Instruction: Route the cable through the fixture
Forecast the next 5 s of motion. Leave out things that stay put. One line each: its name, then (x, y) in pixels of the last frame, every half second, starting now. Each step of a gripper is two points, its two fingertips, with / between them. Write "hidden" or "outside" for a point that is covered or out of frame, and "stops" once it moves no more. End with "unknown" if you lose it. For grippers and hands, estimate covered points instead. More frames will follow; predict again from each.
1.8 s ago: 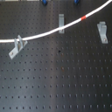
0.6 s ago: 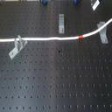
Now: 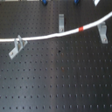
white cable with red band: (58, 35) (60, 34) (61, 33) (60, 30) (67, 26) (59, 28) (56, 28) (60, 24) (61, 24) (60, 24) (59, 23)
robot gripper: outside outside outside (105, 16)/(105, 13) (103, 9)/(103, 7) outside outside outside outside (86, 9)/(86, 7) (84, 10)/(84, 8)

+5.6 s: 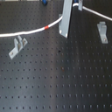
white cable with red band: (57, 22) (57, 26) (57, 28) (57, 26) (57, 24) (57, 24) (57, 26) (57, 28) (57, 28) (57, 29) (56, 31)
robot gripper: (80, 10)/(81, 8) (82, 19)/(82, 16) (83, 23)/(83, 21) (82, 20)/(82, 18) (81, 18)/(81, 15) (80, 19)/(81, 17) (80, 23)/(80, 21) (80, 26)/(80, 24) (81, 27)/(81, 25) (81, 28)/(80, 26) (81, 31)/(80, 29)

